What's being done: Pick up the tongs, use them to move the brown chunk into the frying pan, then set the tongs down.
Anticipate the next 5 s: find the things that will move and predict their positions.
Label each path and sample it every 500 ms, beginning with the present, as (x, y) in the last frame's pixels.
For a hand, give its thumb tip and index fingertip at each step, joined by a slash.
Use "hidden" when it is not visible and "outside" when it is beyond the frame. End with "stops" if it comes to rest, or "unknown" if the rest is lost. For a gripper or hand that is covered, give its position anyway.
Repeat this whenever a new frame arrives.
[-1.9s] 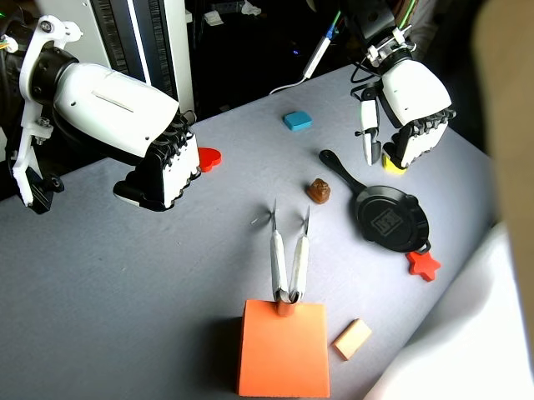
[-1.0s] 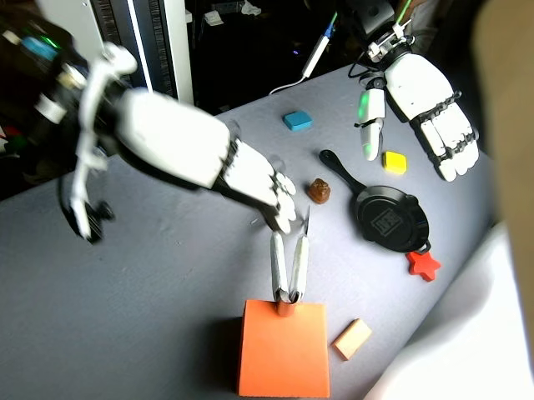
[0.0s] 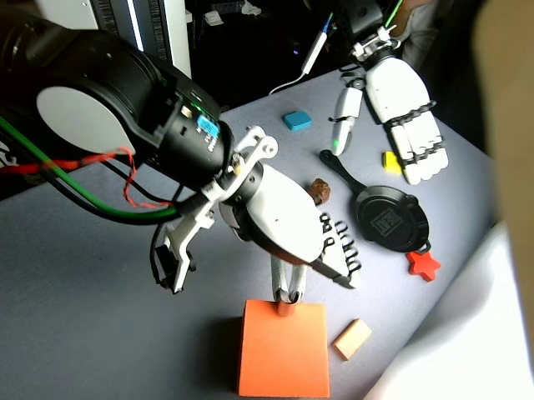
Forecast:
white-handled metal tongs: (290, 259) (290, 259) (290, 259) (290, 259) (290, 259) (290, 259) (285, 252) (293, 233) (293, 214) (294, 198) (298, 195)
large orange box: (284, 349) (284, 349) (284, 349) (284, 349) (284, 349) (284, 349) (279, 349) (270, 347) stops
left robot hand: (252, 240)/(340, 255) (253, 248)/(343, 267) (255, 262)/(341, 272) (259, 267)/(340, 273) (258, 267)/(335, 271) (259, 269)/(317, 271) (260, 263)/(303, 261) (268, 247)/(313, 243) (273, 221)/(315, 225) (278, 199)/(318, 209) (282, 197)/(320, 207)
right robot hand: (336, 153)/(413, 182) (335, 148)/(406, 174) (334, 147)/(403, 173) (335, 147)/(405, 172) (333, 146)/(402, 171) (335, 145)/(404, 168) (340, 143)/(409, 164) (344, 143)/(412, 163) (347, 144)/(416, 163) (352, 145)/(422, 163) (363, 146)/(433, 163)

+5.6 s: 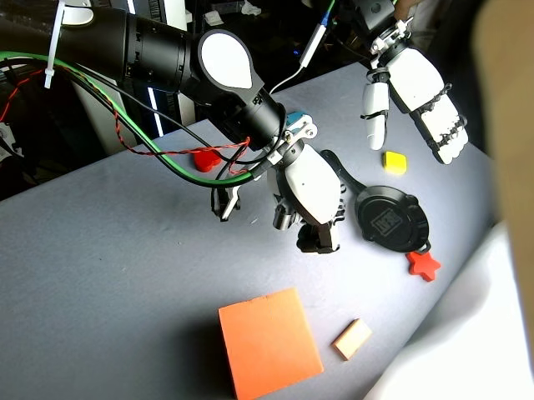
white-handled metal tongs: (303, 192) (300, 199) (298, 206) (295, 214) (302, 217) (321, 212) (341, 206) (352, 207) (351, 215) (349, 224) (356, 223)
left robot hand: (287, 193)/(324, 203) (285, 198)/(320, 209) (283, 203)/(317, 214) (282, 209)/(311, 218) (290, 210)/(317, 221) (312, 204)/(338, 220) (334, 198)/(360, 219) (347, 197)/(372, 221) (345, 205)/(371, 227) (344, 213)/(370, 233) (350, 212)/(378, 234)

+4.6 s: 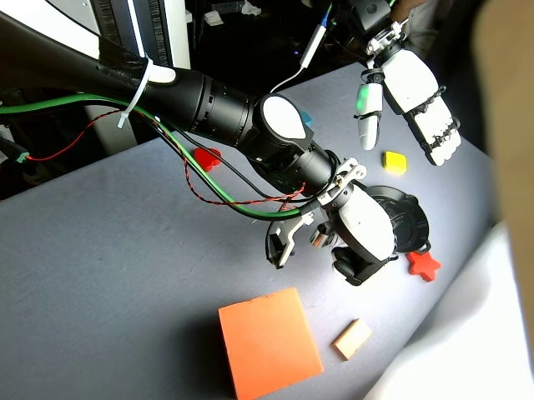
white-handled metal tongs: (349, 226) (356, 222) (354, 217) (351, 218) (351, 217) (343, 207) (293, 202) (279, 208) (275, 217) (275, 224) (260, 211)
left robot hand: (344, 214)/(370, 234) (350, 210)/(378, 233) (348, 204)/(375, 228) (345, 204)/(373, 232) (344, 201)/(374, 232) (337, 191)/(371, 223) (290, 184)/(321, 215) (275, 189)/(305, 220) (268, 193)/(309, 225) (265, 195)/(316, 223) (255, 188)/(294, 213)
right robot hand: (368, 148)/(439, 164) (368, 148)/(439, 164) (368, 148)/(439, 164) (368, 148)/(439, 164) (368, 148)/(439, 164) (364, 148)/(435, 164) (341, 146)/(411, 168) (312, 147)/(381, 175) (306, 147)/(373, 177) (303, 145)/(370, 177) (301, 144)/(369, 176)

